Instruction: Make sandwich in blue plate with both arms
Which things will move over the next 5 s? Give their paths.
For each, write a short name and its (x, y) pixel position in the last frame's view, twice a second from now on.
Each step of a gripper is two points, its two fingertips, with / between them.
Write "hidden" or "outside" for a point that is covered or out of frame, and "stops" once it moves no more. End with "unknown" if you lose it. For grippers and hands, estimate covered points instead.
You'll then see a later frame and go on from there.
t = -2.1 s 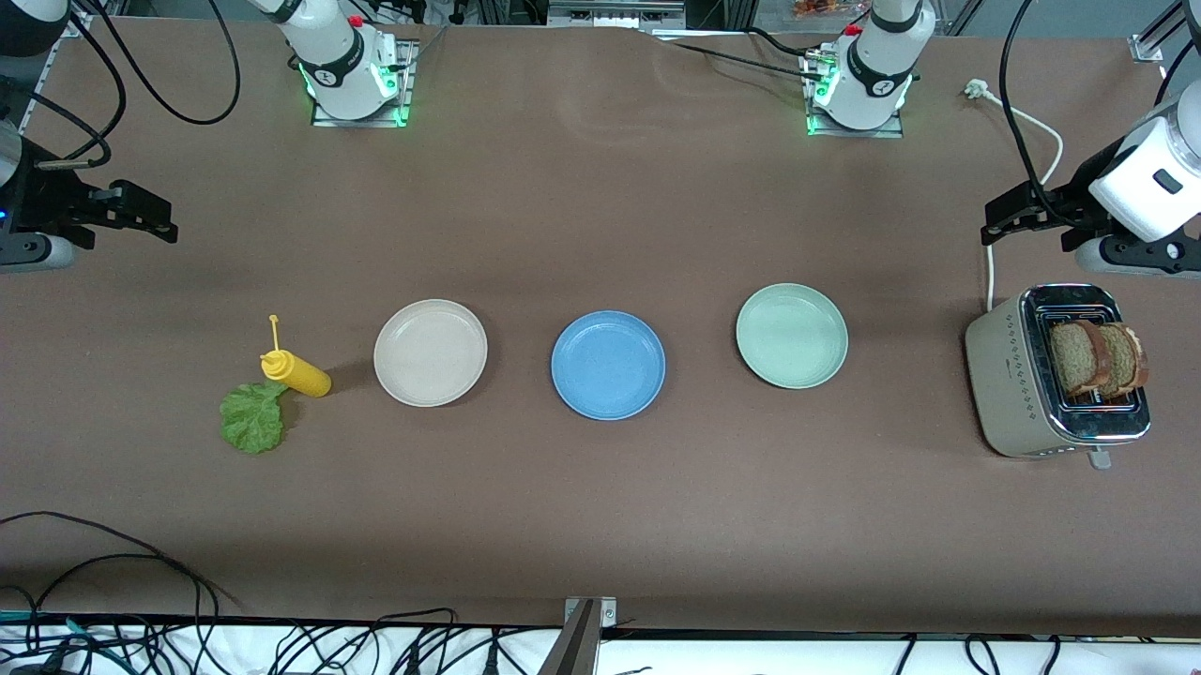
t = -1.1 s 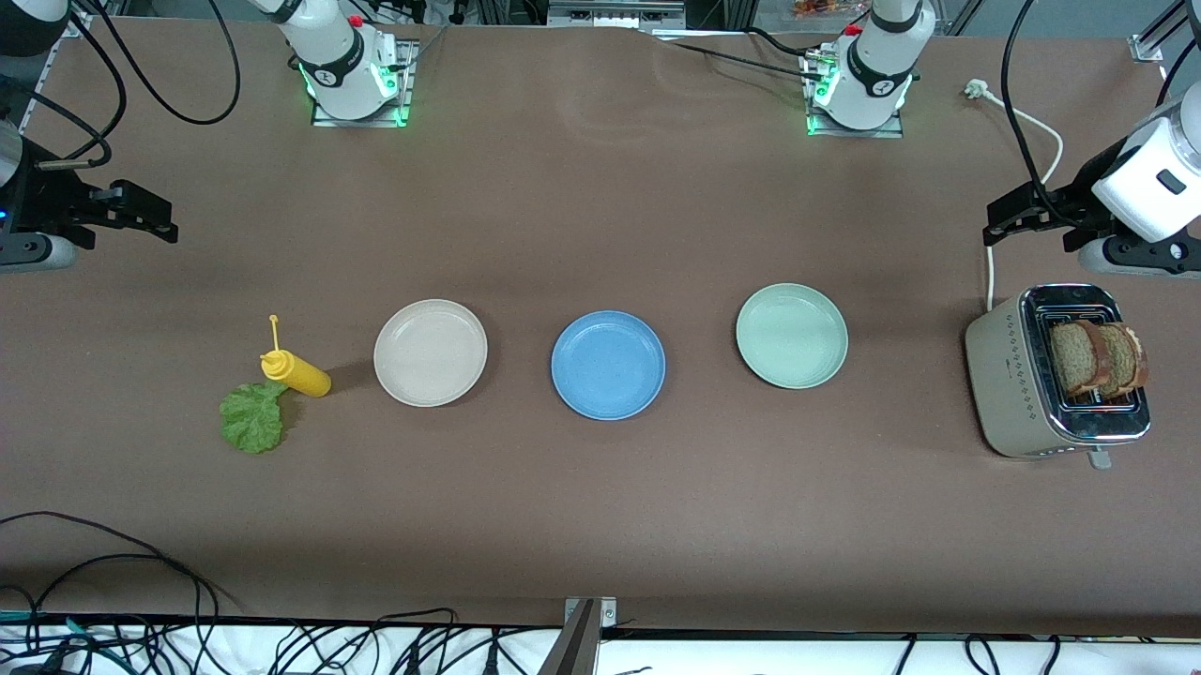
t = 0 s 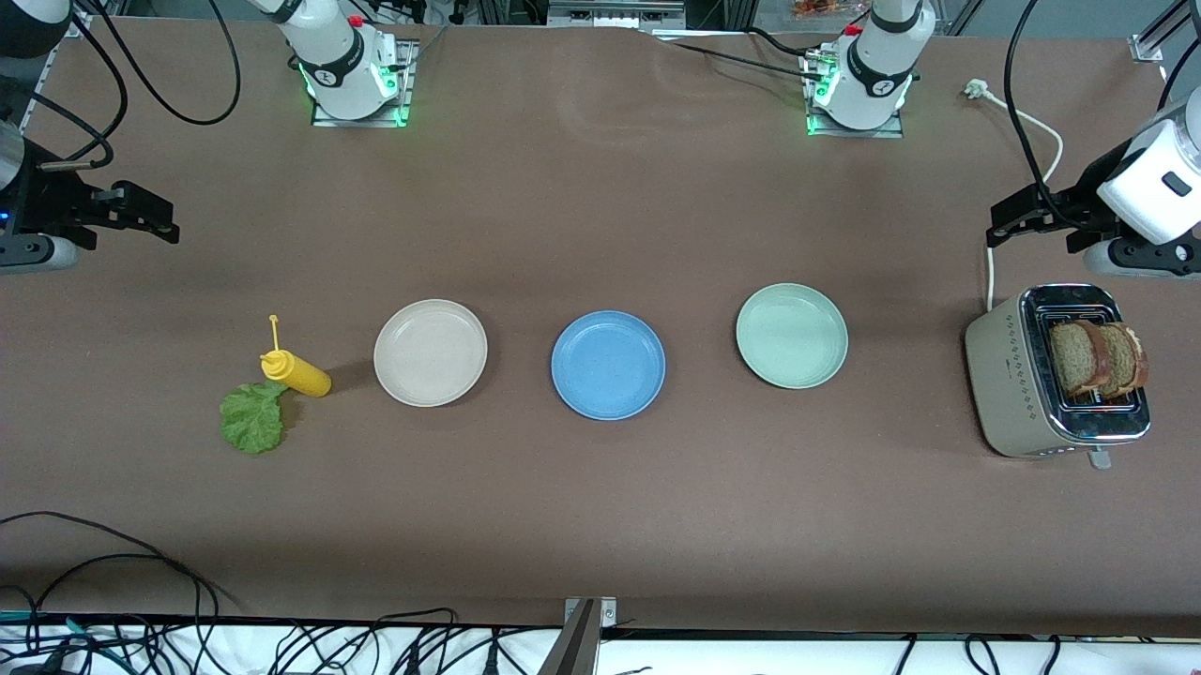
slice of bread: (1070, 358) (1070, 358) (1070, 358) (1070, 358) (1070, 358) (1070, 358) (1070, 358) (1070, 358) (1075, 359) (1084, 359) (1095, 354)
robot's left gripper: (992, 239)/(1065, 244) (1023, 267)/(1095, 267) (1057, 300)/(1126, 295) (1094, 325)/(1164, 323) (1086, 351)/(1153, 349) (1077, 362)/(1141, 359) (1073, 365)/(1121, 362) (1083, 363)/(1094, 363) (1089, 365)/(1096, 365) (1112, 363)/(1119, 363) (1132, 354)/(1139, 354)

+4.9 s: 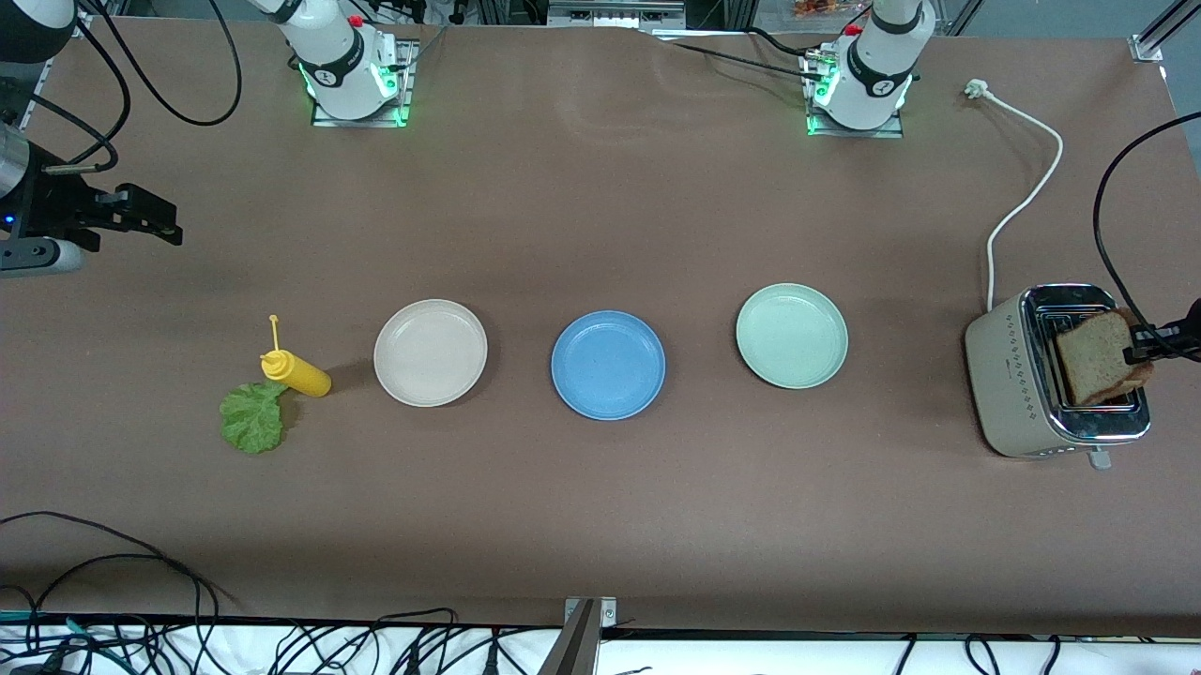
slice of bread: (1094, 356) (1096, 343) (1055, 326) (942, 317) (829, 309) (726, 304) (676, 317) (626, 331) (597, 341) (593, 349) (604, 360)
robot's left gripper: (1129, 356)/(1136, 356) (1132, 336)/(1139, 336) (1083, 321)/(1090, 322) (951, 311)/(958, 311) (828, 291)/(834, 292) (737, 299)/(742, 300) (671, 315)/(676, 316) (635, 328)/(640, 329) (602, 338)/(606, 338) (603, 344)/(608, 344) (602, 351)/(625, 352)

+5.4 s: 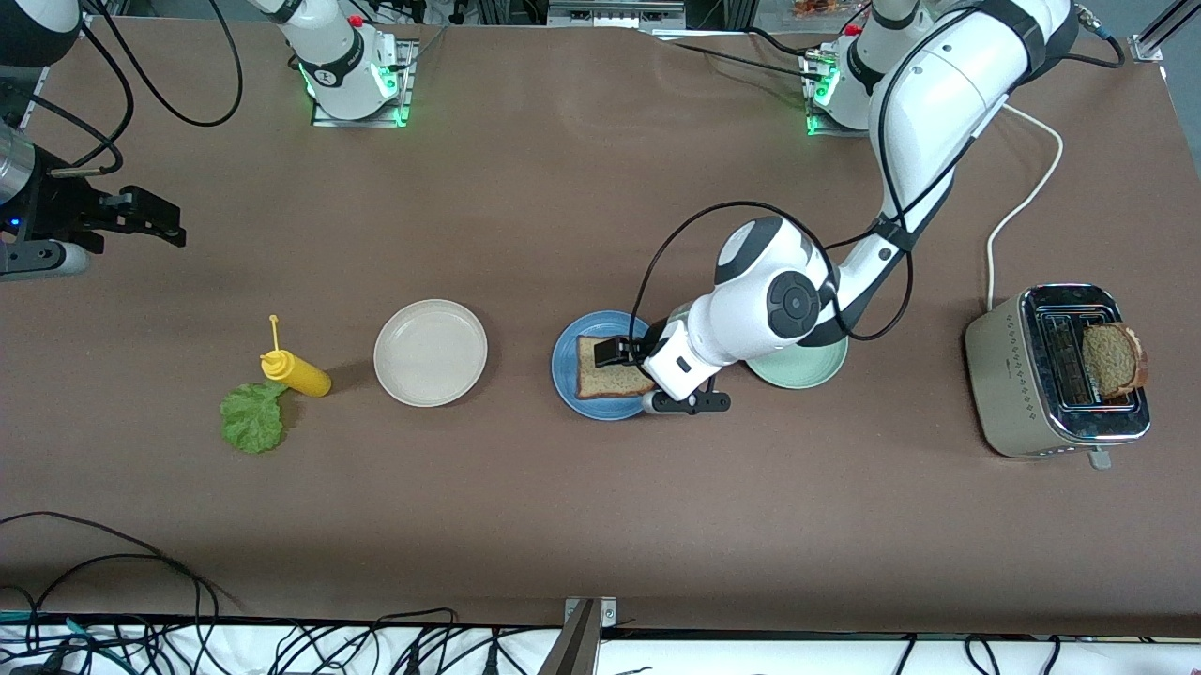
robot's left gripper: (599, 359)/(645, 361) (628, 365)/(680, 369) (692, 355)/(751, 356) (773, 322)/(840, 316) (867, 277)/(941, 272) (948, 244)/(1026, 245) (970, 242)/(1047, 247) (973, 242)/(1049, 247) (981, 228)/(1057, 234) (980, 216)/(1055, 221) (980, 217)/(1056, 222)
robot's right gripper: (103, 246)/(179, 240) (103, 246)/(179, 240) (109, 255)/(184, 248) (85, 296)/(153, 280) (99, 336)/(164, 321) (126, 380)/(186, 364) (167, 414)/(221, 398) (195, 432)/(245, 415) (205, 433)/(253, 415) (217, 437)/(264, 420) (227, 441)/(268, 424)

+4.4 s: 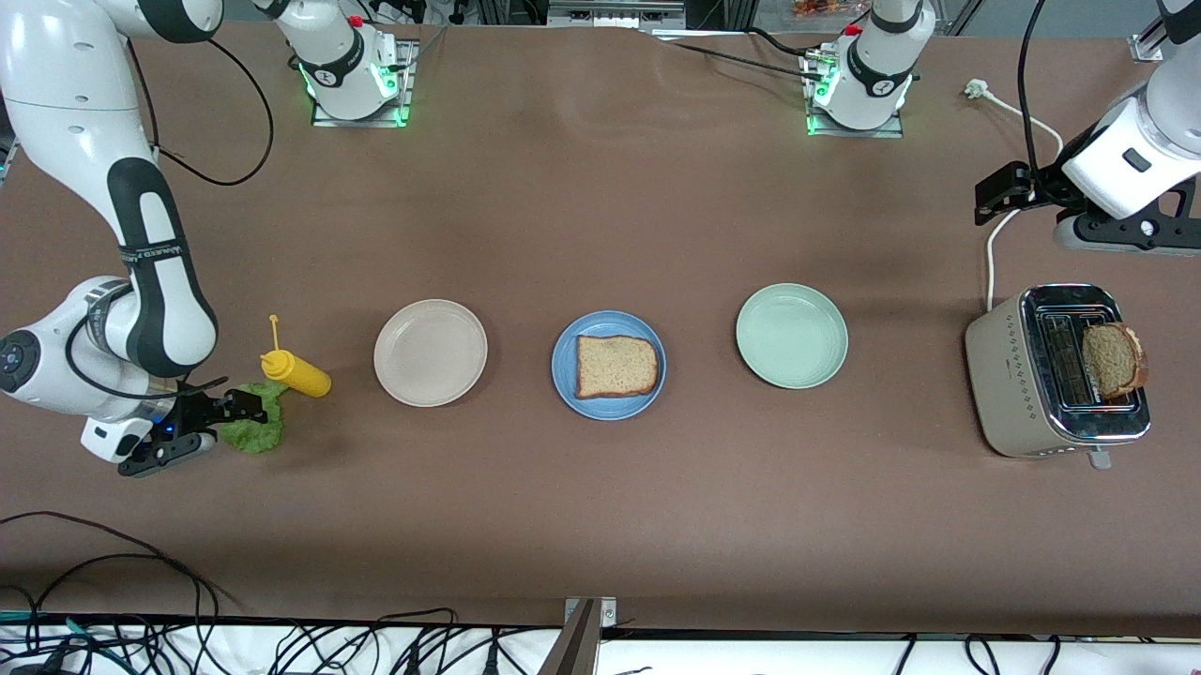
green lettuce leaf: (251, 416) (255, 415) (258, 414) (259, 413) (253, 405) (241, 382) (230, 358) (271, 335) (358, 324) (462, 319) (566, 329)
robot's right gripper: (214, 436)/(261, 418) (224, 442)/(267, 424) (248, 439)/(261, 433) (254, 434)/(259, 432) (243, 433)/(248, 430) (226, 409)/(230, 406) (218, 391)/(222, 387) (250, 367)/(255, 364) (349, 353)/(354, 352) (442, 350)/(448, 350) (543, 353)/(549, 354)

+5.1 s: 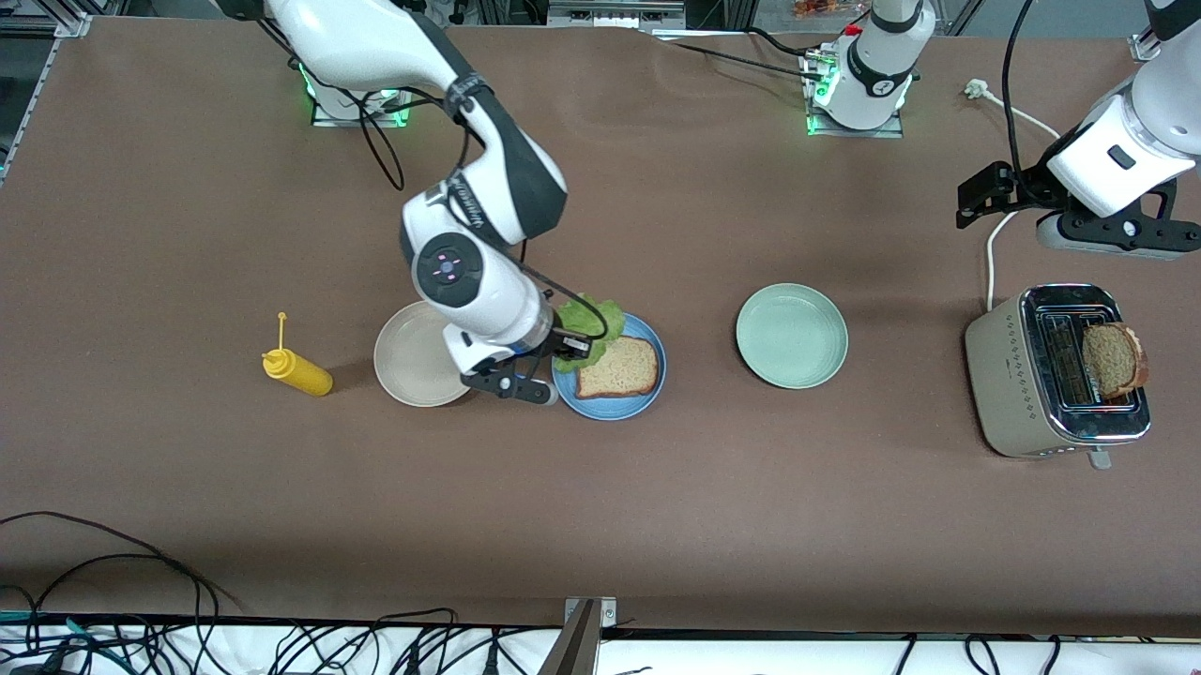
green lettuce leaf: (587, 332) (601, 349) (615, 366) (619, 375) (618, 380) (611, 378) stops
robot's left gripper: (962, 220)/(1035, 228) (961, 220)/(1035, 229) (958, 220)/(1031, 229) (958, 220)/(1031, 229) (958, 223)/(1030, 232) (958, 224)/(1031, 233) (958, 224)/(1031, 233) (958, 225)/(1030, 234) (960, 226)/(1033, 235) (976, 232)/(1049, 236) (1006, 233)/(1081, 235)
robot's right gripper: (559, 353)/(564, 355) (592, 373)/(597, 375) (599, 388)/(604, 389) (600, 395)/(608, 397) (576, 395)/(618, 405) (553, 399)/(605, 402) (498, 407)/(555, 404) (401, 418)/(461, 406) (328, 405)/(390, 388) (263, 389)/(322, 362) (196, 381)/(243, 335)

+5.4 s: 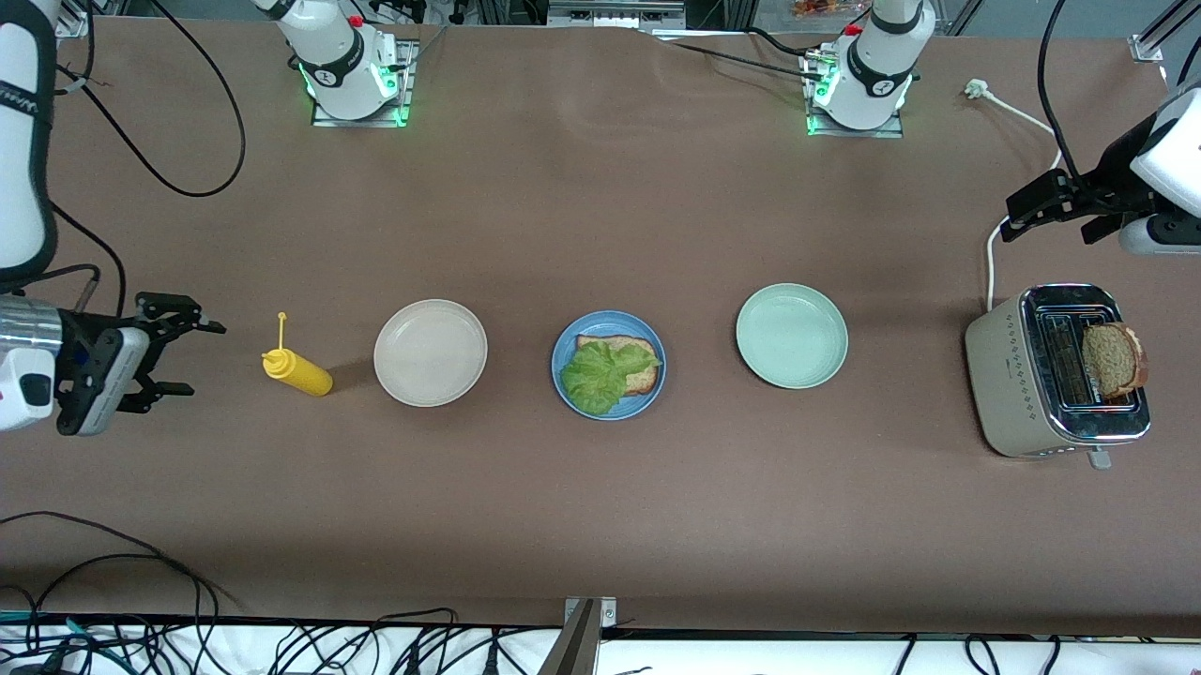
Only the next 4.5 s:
robot's left gripper: (1006, 233)/(1081, 235) (1009, 233)/(1084, 235) (1017, 233)/(1093, 235) (1021, 233)/(1097, 235) (1024, 234)/(1100, 235) (1025, 234)/(1101, 235) (1027, 234)/(1103, 235) stops
robot's right gripper: (191, 386)/(221, 330) (174, 393)/(190, 334) (204, 405)/(212, 348) (245, 407)/(250, 354) (267, 396)/(272, 348) (280, 398)/(287, 352) (299, 407)/(307, 362) (311, 410)/(319, 367) (325, 401)/(328, 380) (330, 406)/(333, 388)

